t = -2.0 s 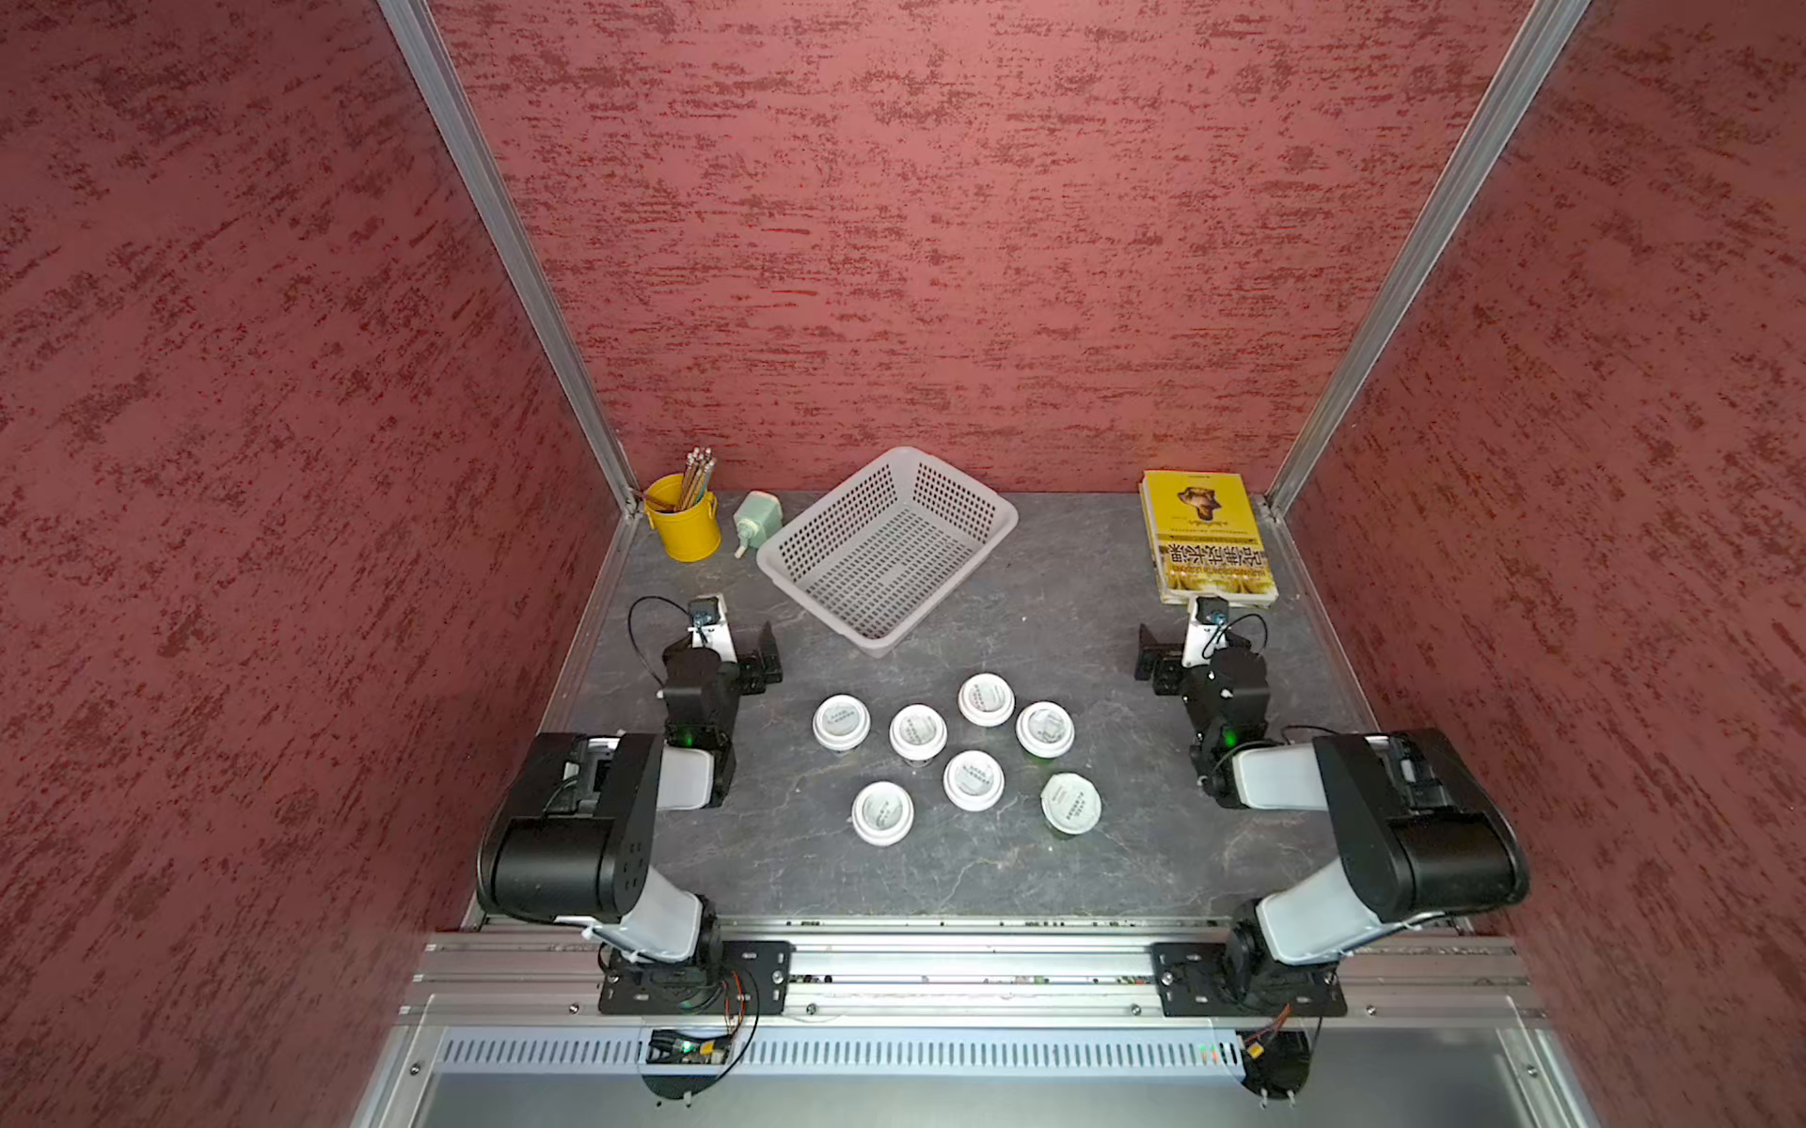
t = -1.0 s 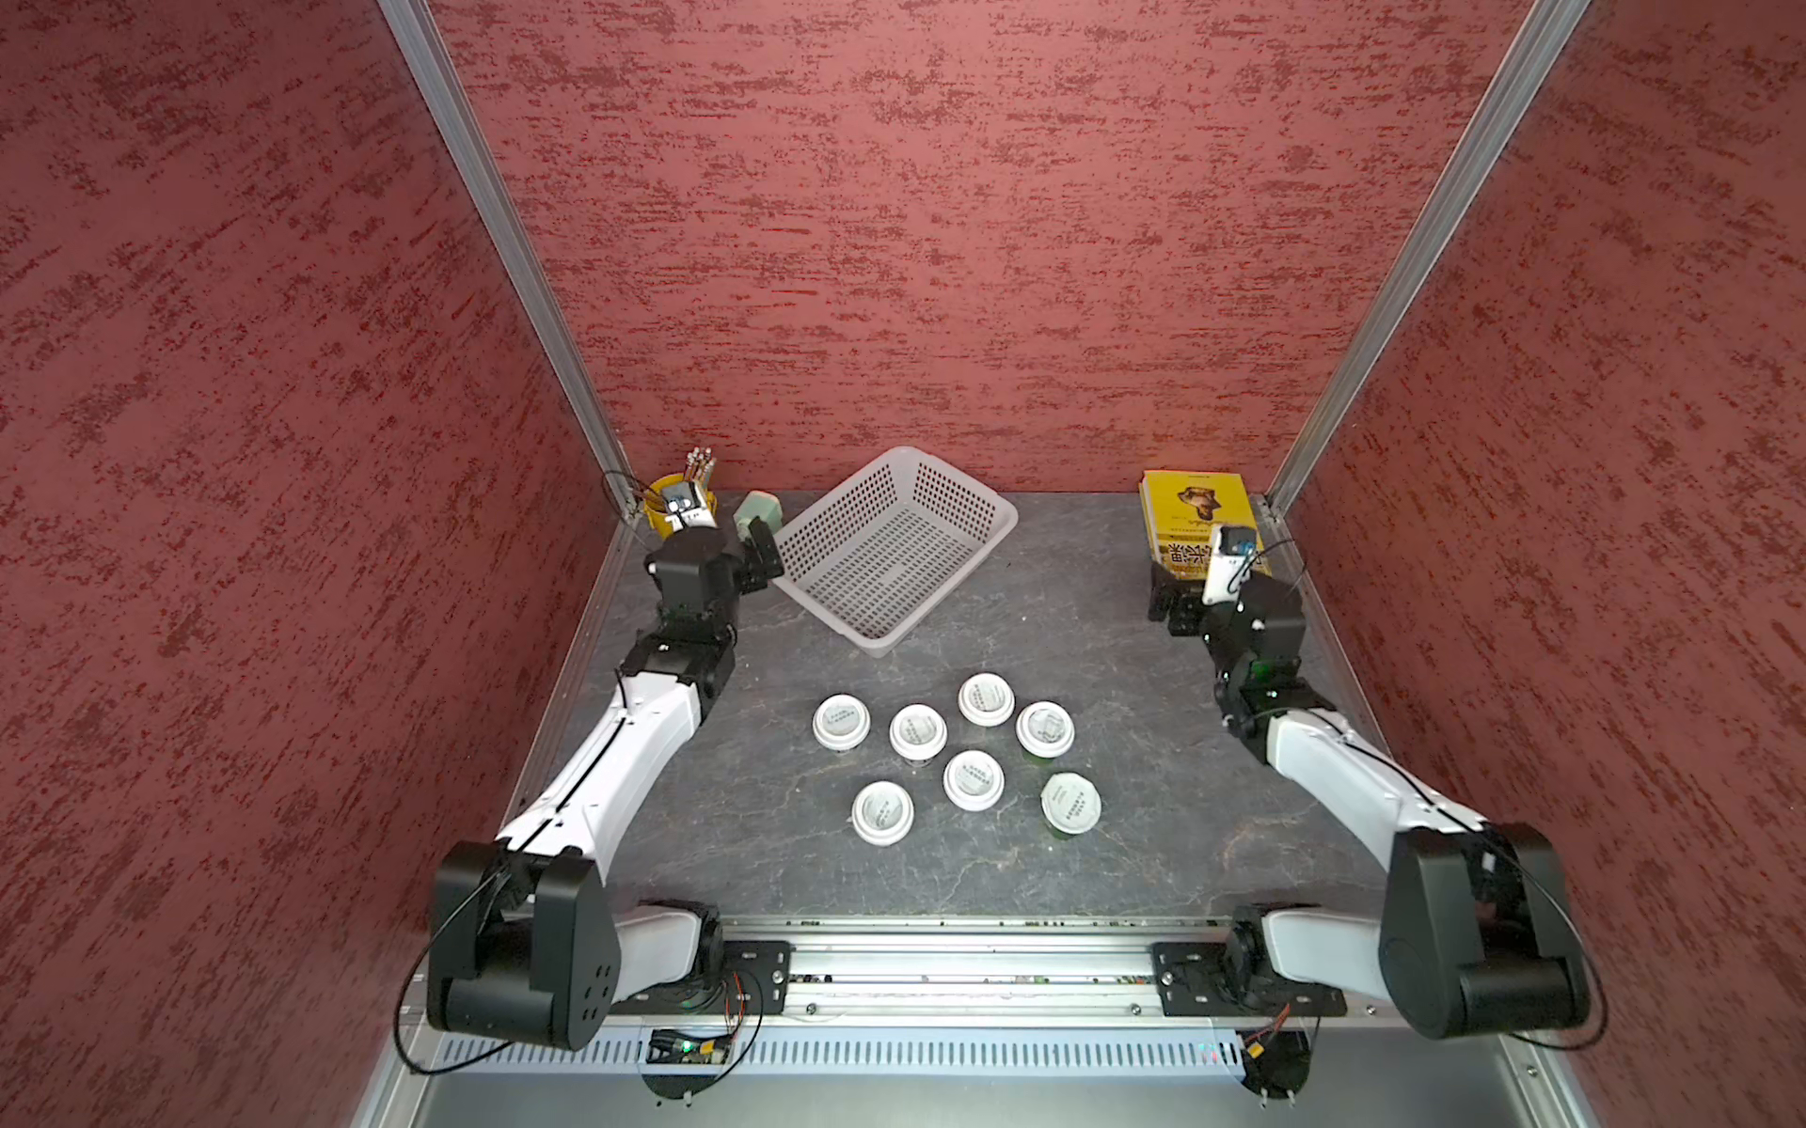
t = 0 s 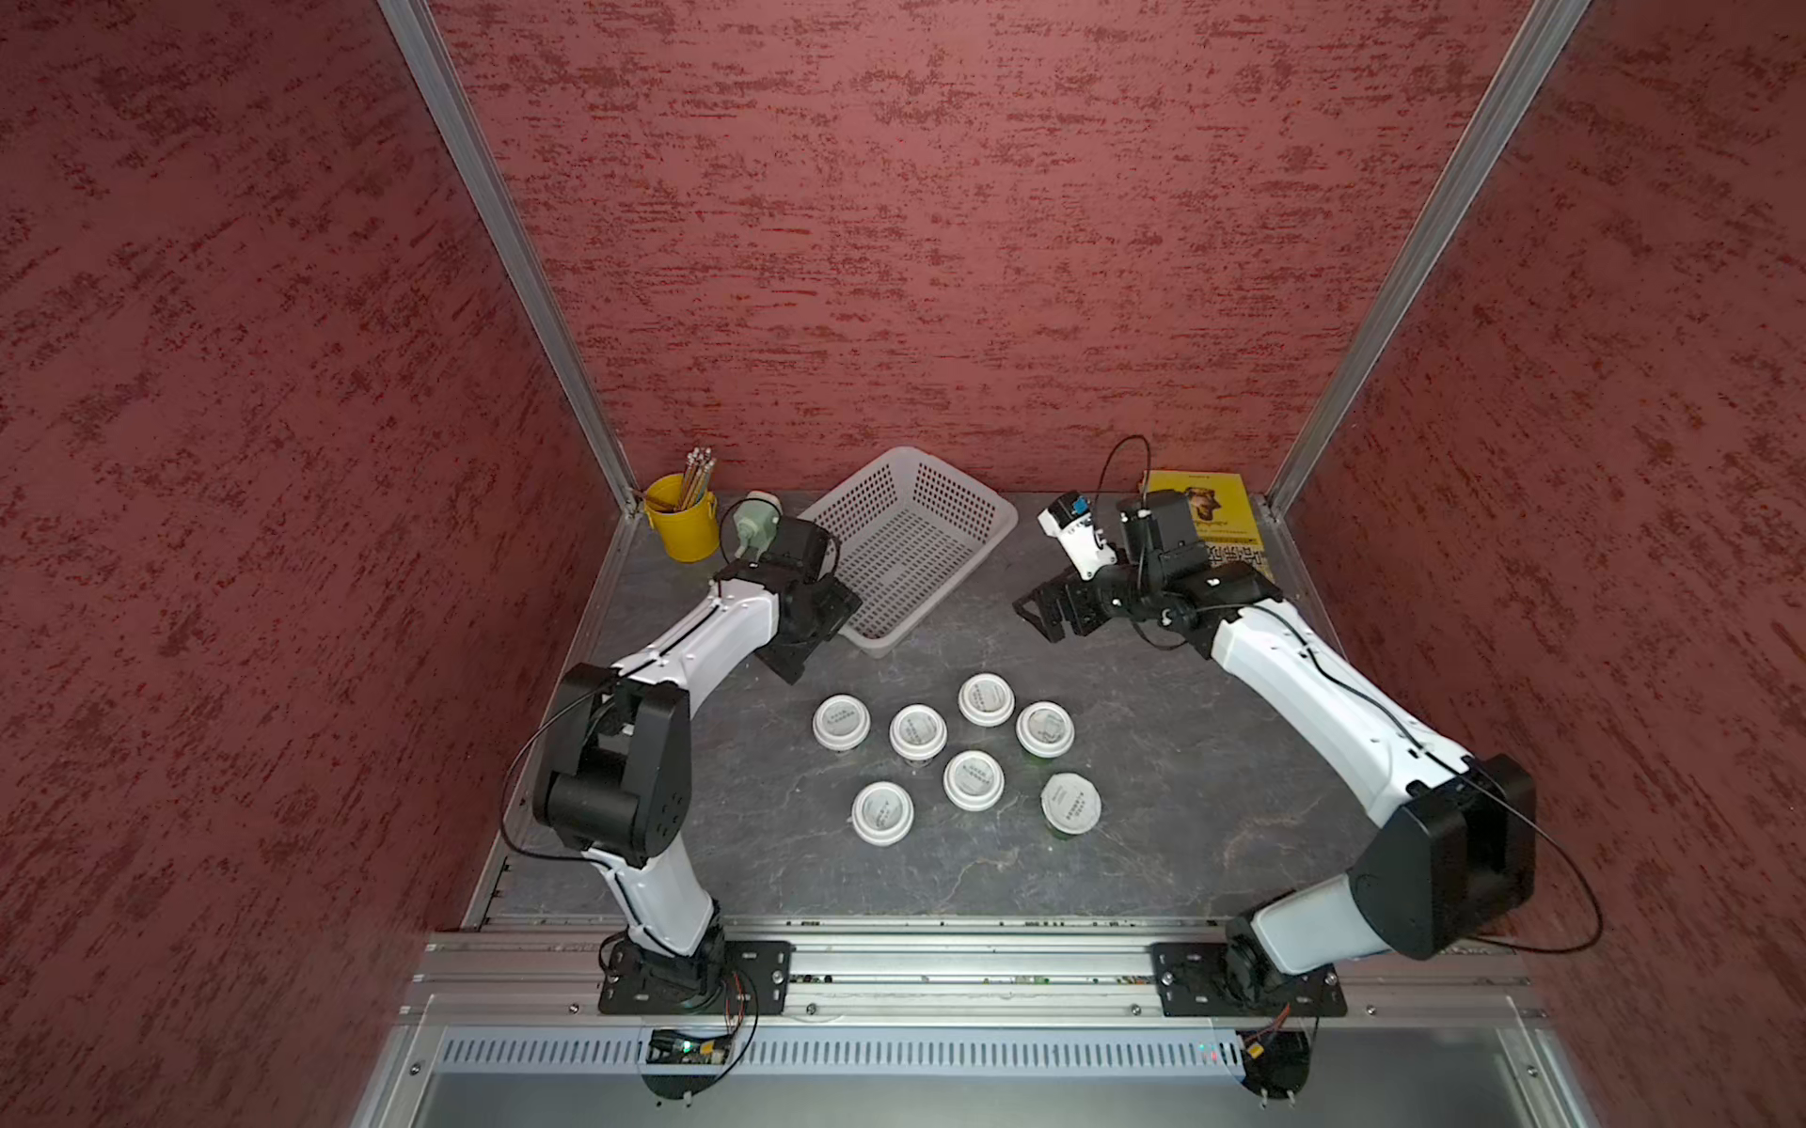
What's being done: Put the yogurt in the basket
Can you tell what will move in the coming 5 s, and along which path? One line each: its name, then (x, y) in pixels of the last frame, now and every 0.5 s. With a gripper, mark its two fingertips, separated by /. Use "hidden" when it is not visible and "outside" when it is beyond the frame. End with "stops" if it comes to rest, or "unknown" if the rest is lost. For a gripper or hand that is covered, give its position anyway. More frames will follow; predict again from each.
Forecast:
white perforated plastic basket: (889, 547) (891, 545) (900, 544) (920, 544) (933, 550) (941, 559) (945, 561) (957, 570) stops
robot's left gripper: (801, 663)/(846, 612) (819, 630)/(846, 599) (826, 607)/(833, 601) (828, 581)/(836, 576) (839, 582)/(846, 578) (838, 572)/(845, 569) (840, 575)/(847, 572) (855, 581)/(863, 579) (854, 586)/(861, 583) (836, 604)/(875, 593) (818, 532)/(876, 522)
robot's right gripper: (1017, 606)/(1067, 574) (998, 597)/(1045, 561) (1001, 609)/(1049, 574) (1025, 596)/(1083, 567) (1048, 622)/(1110, 603) (1056, 652)/(1116, 625) stops

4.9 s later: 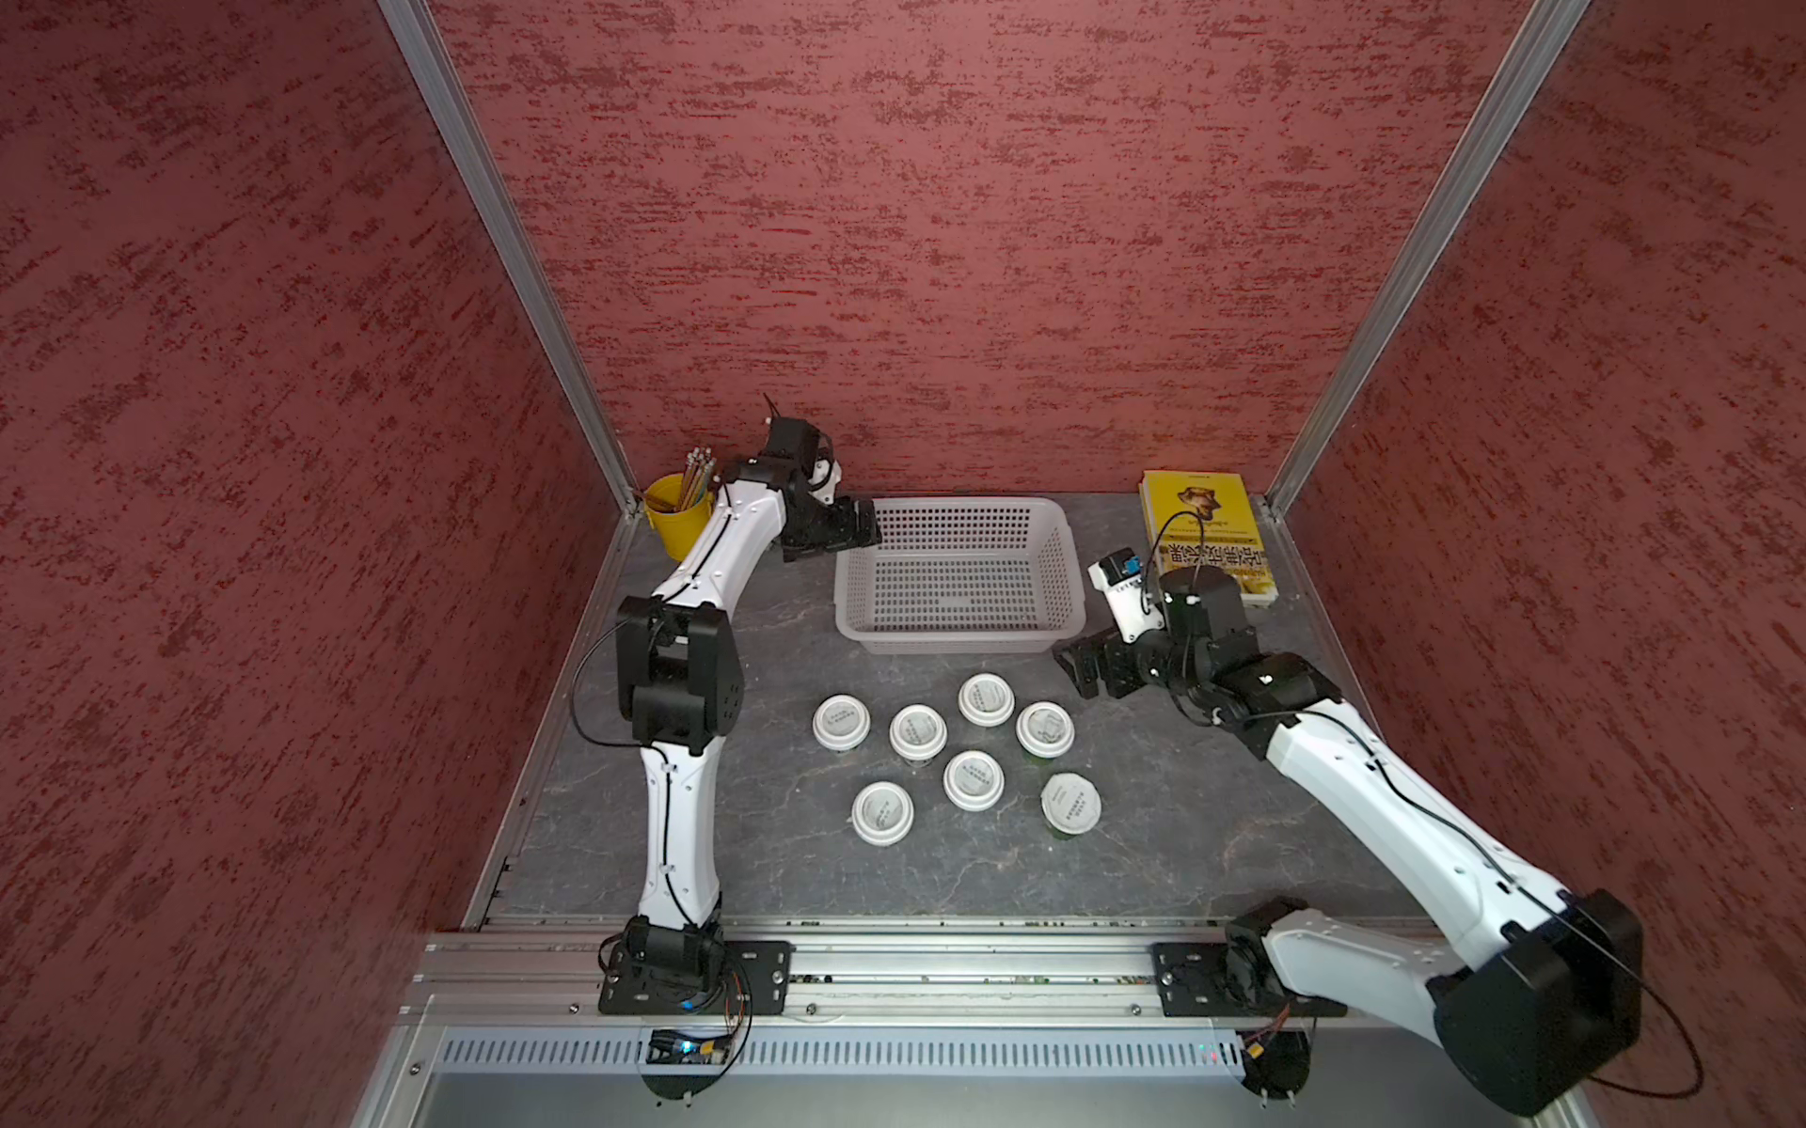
robot's left gripper: (824, 550)/(880, 539) (816, 513)/(886, 524) (863, 626)/(926, 675) (866, 666)/(922, 726) stops
robot's right gripper: (1054, 652)/(1113, 624) (1020, 662)/(1080, 625) (999, 717)/(1053, 673) (970, 716)/(1021, 672) (962, 716)/(1011, 672) (959, 721)/(1007, 679) (960, 715)/(1006, 676) (964, 715)/(1005, 680) (968, 713)/(1005, 682) (973, 677)/(1013, 645) (986, 585)/(1031, 559)

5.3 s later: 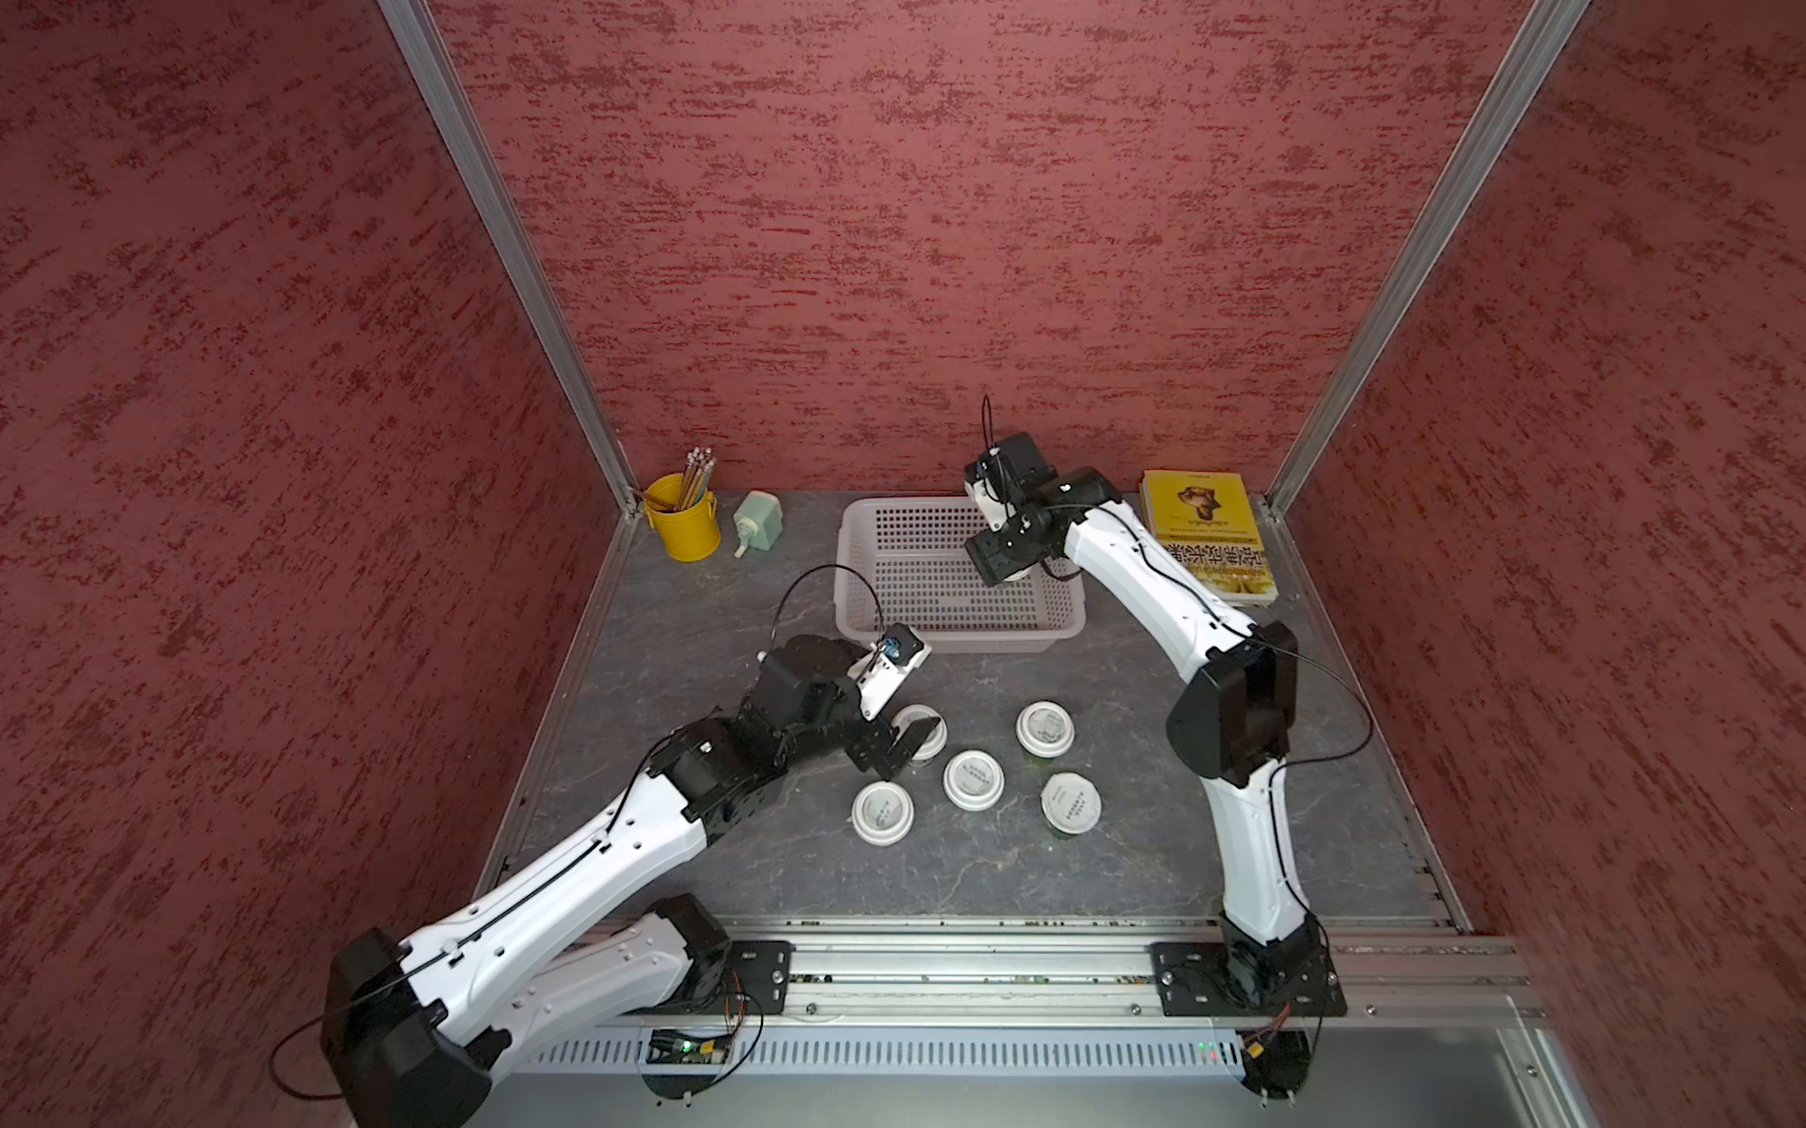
robot's left gripper: (884, 661)/(936, 722) (891, 651)/(943, 712) (891, 652)/(943, 711) (892, 652)/(943, 711) (890, 650)/(942, 710) (881, 653)/(934, 714) (883, 667)/(935, 730) (894, 694)/(944, 759) stops
robot's right gripper: (987, 563)/(1030, 539) (1004, 556)/(1044, 535) (1000, 570)/(1038, 550) (996, 571)/(1041, 547) (993, 559)/(1044, 533) (1019, 523)/(1082, 495) (1025, 636)/(1089, 600) (1028, 720)/(1089, 686) (1019, 738)/(1079, 706) (1013, 742)/(1071, 711) (1015, 742)/(1067, 715)

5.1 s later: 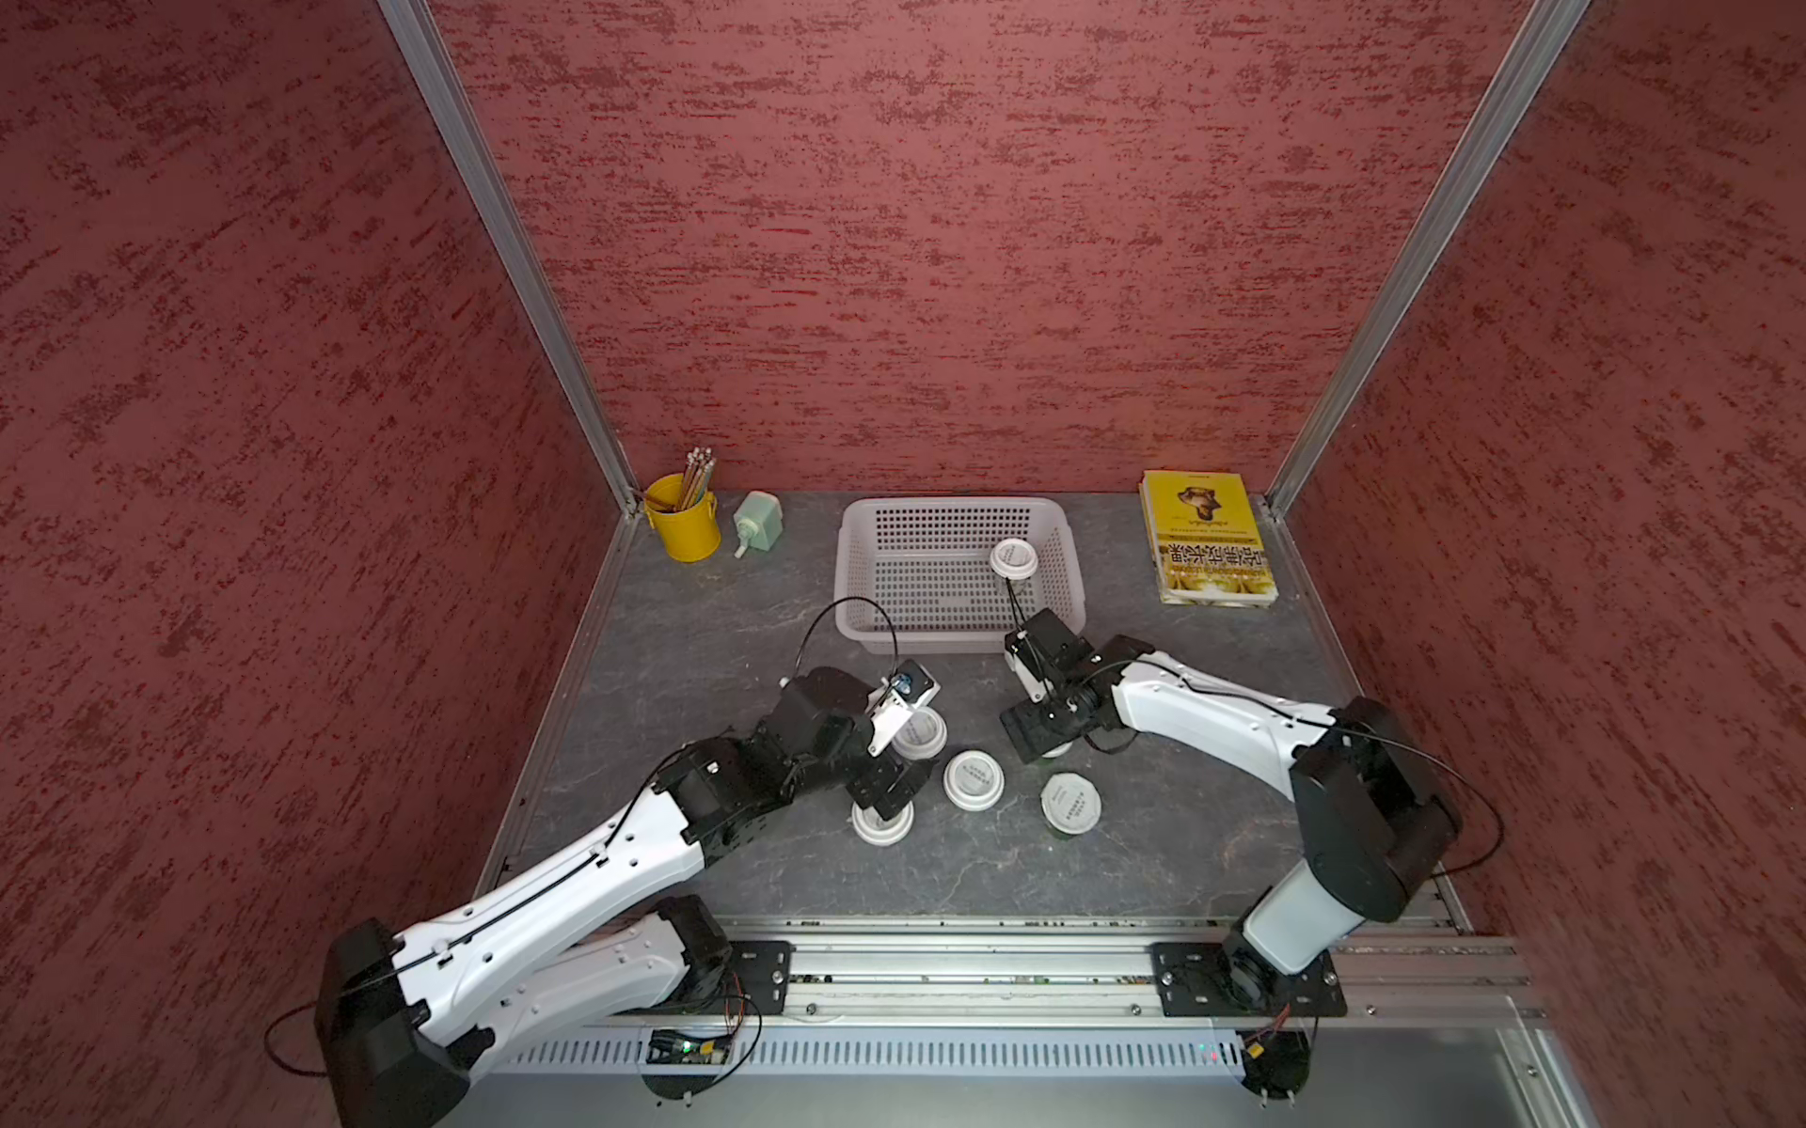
robot's right gripper: (1016, 741)/(1066, 715) (1015, 730)/(1065, 704) (1010, 706)/(1066, 677) (1017, 743)/(1072, 712) (1016, 741)/(1066, 713) (1022, 744)/(1066, 720) (1022, 726)/(1066, 703) (995, 644)/(1041, 618) (952, 587)/(994, 564) (951, 560)/(990, 539) (946, 566)/(982, 544)

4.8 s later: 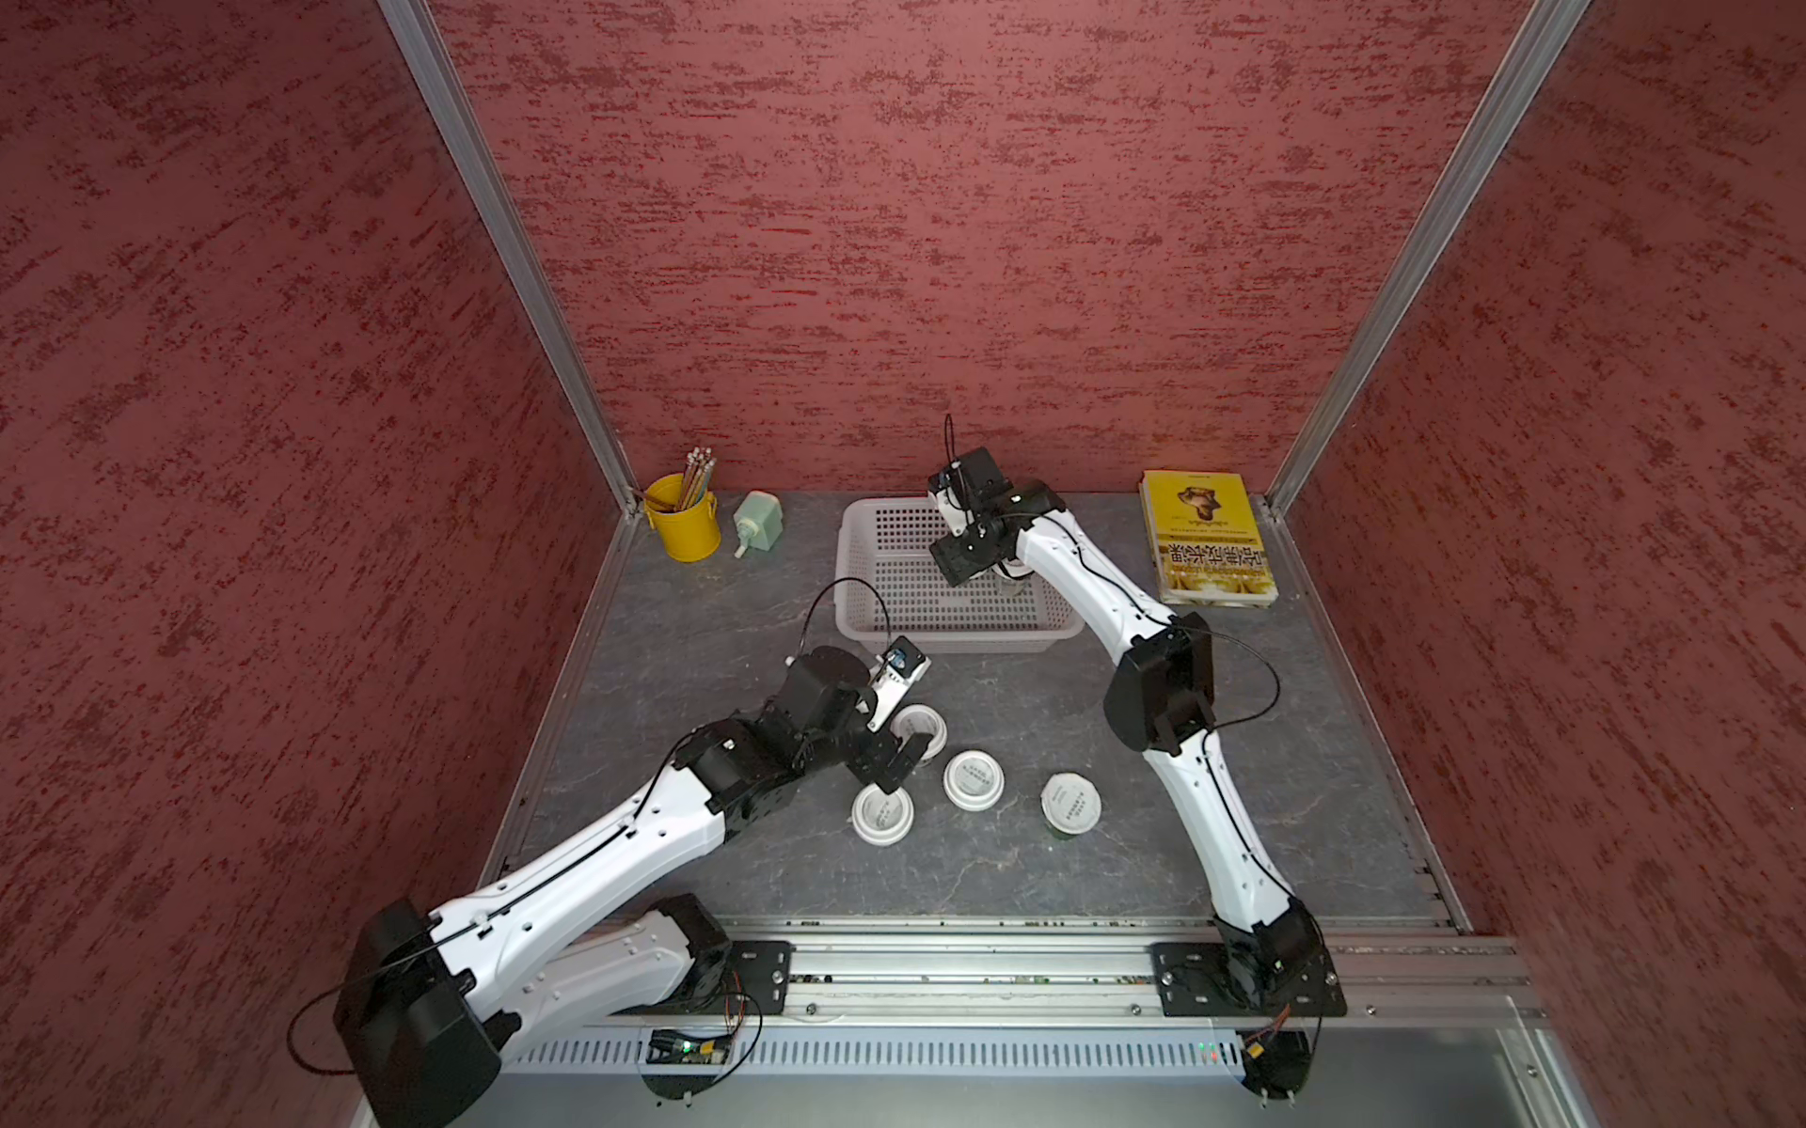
robot's left gripper: (874, 683)/(928, 738) (871, 680)/(926, 734) (870, 678)/(925, 732) (870, 679)/(924, 732) (866, 681)/(921, 733) (866, 681)/(920, 732) (866, 678)/(922, 729) (826, 596)/(893, 625) (802, 594)/(866, 603) (809, 590)/(870, 595) (819, 583)/(873, 585)
robot's right gripper: (949, 565)/(986, 543) (945, 564)/(981, 541) (949, 570)/(984, 546) (947, 574)/(985, 548) (944, 576)/(987, 547) (942, 574)/(987, 544) (936, 564)/(984, 534) (957, 504)/(1015, 479) (1066, 549)/(1126, 537) (1070, 574)/(1123, 567) (1060, 585)/(1102, 581)

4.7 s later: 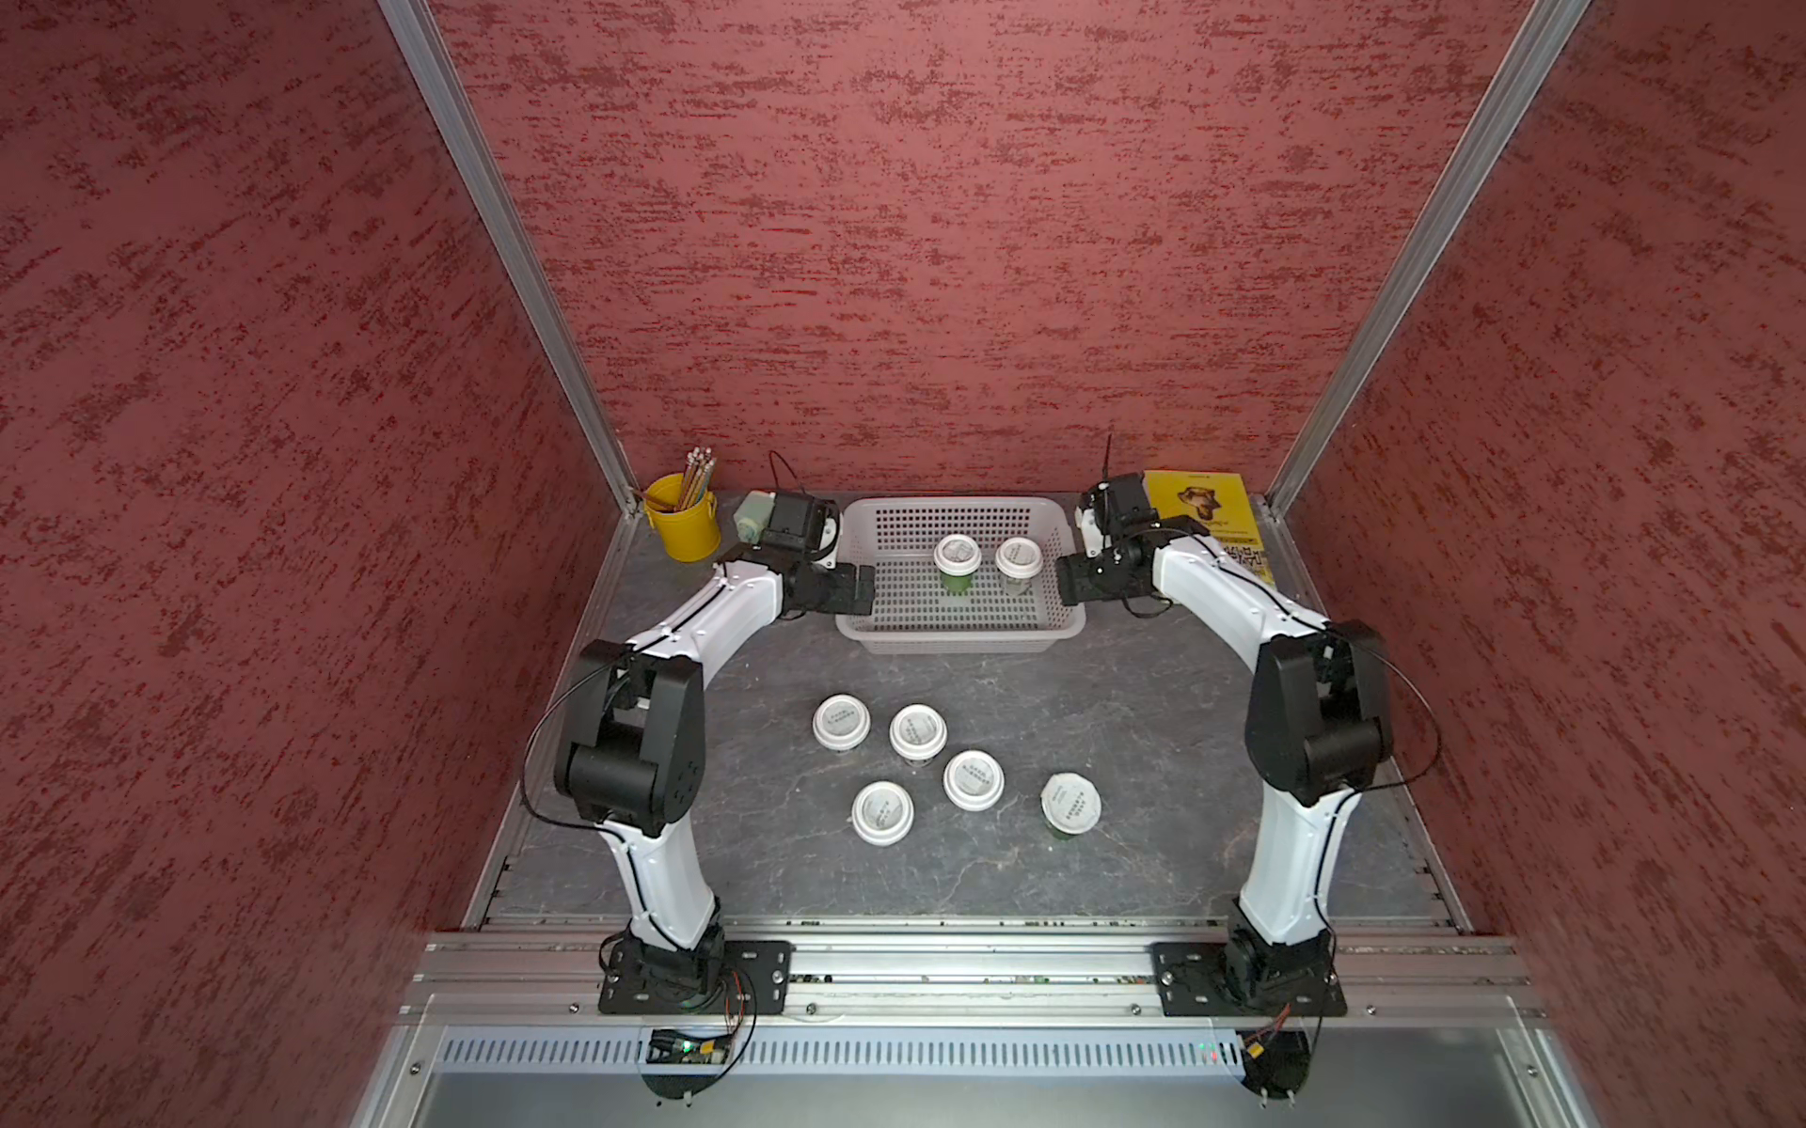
robot's left gripper: (811, 590)/(871, 594) (825, 582)/(875, 584) (836, 582)/(874, 583) (839, 589)/(874, 590) (843, 595)/(876, 596) (845, 612)/(875, 612) (845, 613)/(875, 614) (845, 606)/(881, 607) (831, 582)/(889, 588) (791, 509)/(860, 514) (780, 605)/(857, 606)
robot's right gripper: (1065, 587)/(1114, 580) (1056, 586)/(1094, 583) (1056, 587)/(1085, 584) (1058, 587)/(1080, 585) (1063, 586)/(1074, 586) (1065, 597)/(1075, 597) (1068, 623)/(1079, 623) (1048, 624)/(1099, 624) (1043, 603)/(1104, 600) (1058, 576)/(1125, 568) (1047, 646)/(1115, 618)

